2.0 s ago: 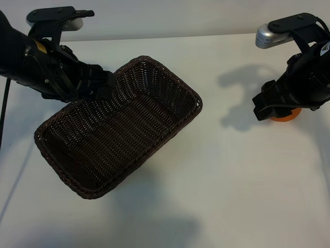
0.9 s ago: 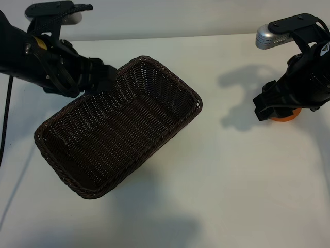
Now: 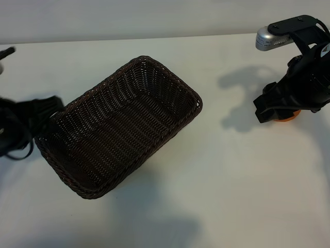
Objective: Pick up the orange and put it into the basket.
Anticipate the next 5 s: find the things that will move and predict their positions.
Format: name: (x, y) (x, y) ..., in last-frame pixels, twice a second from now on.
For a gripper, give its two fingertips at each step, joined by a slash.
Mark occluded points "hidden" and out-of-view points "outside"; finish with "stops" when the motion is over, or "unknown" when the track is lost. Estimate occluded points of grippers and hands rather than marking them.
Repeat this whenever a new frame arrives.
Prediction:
dark brown wicker basket: (119, 127) (119, 127) (119, 127) (119, 127) (122, 127) (128, 129) (137, 137) (135, 139) (125, 135) (128, 120) (145, 94)
robot's left gripper: (26, 138)/(53, 125) (11, 158)/(38, 143) (34, 160)/(58, 146) (49, 161)/(72, 148) (61, 168)/(82, 155) (64, 172)/(84, 159) (69, 166)/(84, 157) (65, 148)/(78, 141) (50, 133)/(62, 124) (54, 115)/(66, 108) (72, 85)/(83, 78)

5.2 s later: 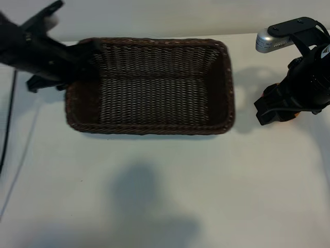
dark brown wicker basket: (151, 86) (173, 86) (174, 97) (174, 100) (174, 105) stops
robot's left gripper: (87, 81)/(98, 75) (114, 80)/(125, 74) (117, 92)/(128, 86) (117, 92)/(128, 87) (113, 101)/(135, 90) (99, 92)/(124, 83) (74, 66)/(102, 60) outside/(8, 41) outside outside outside

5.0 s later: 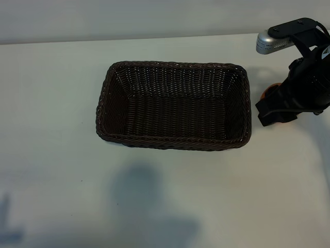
orange: (280, 102) (280, 102) (280, 102) (280, 102) (280, 102) (280, 102) (280, 102) (280, 102) (283, 94) (286, 85) (286, 74)
robot's right gripper: (264, 120)/(286, 112) (264, 121)/(286, 113) (264, 121)/(286, 113) (264, 120)/(286, 112) (267, 106)/(290, 99) (286, 51)/(313, 45) (284, 76)/(309, 71) (273, 89)/(296, 85) (275, 96)/(286, 94) (282, 92)/(286, 92) (299, 60)/(303, 59)

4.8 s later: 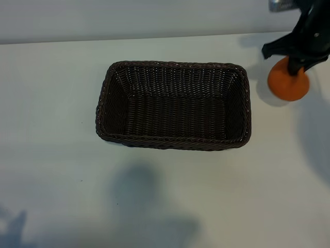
orange: (288, 79) (282, 63) (203, 89) (193, 114) (190, 118) stops
robot's right gripper: (293, 70)/(297, 70) (289, 51)/(294, 50) (203, 76)/(207, 74) (191, 109)/(194, 107) (181, 112)/(203, 100) (188, 73)/(213, 61) (290, 33)/(317, 29) outside outside outside outside

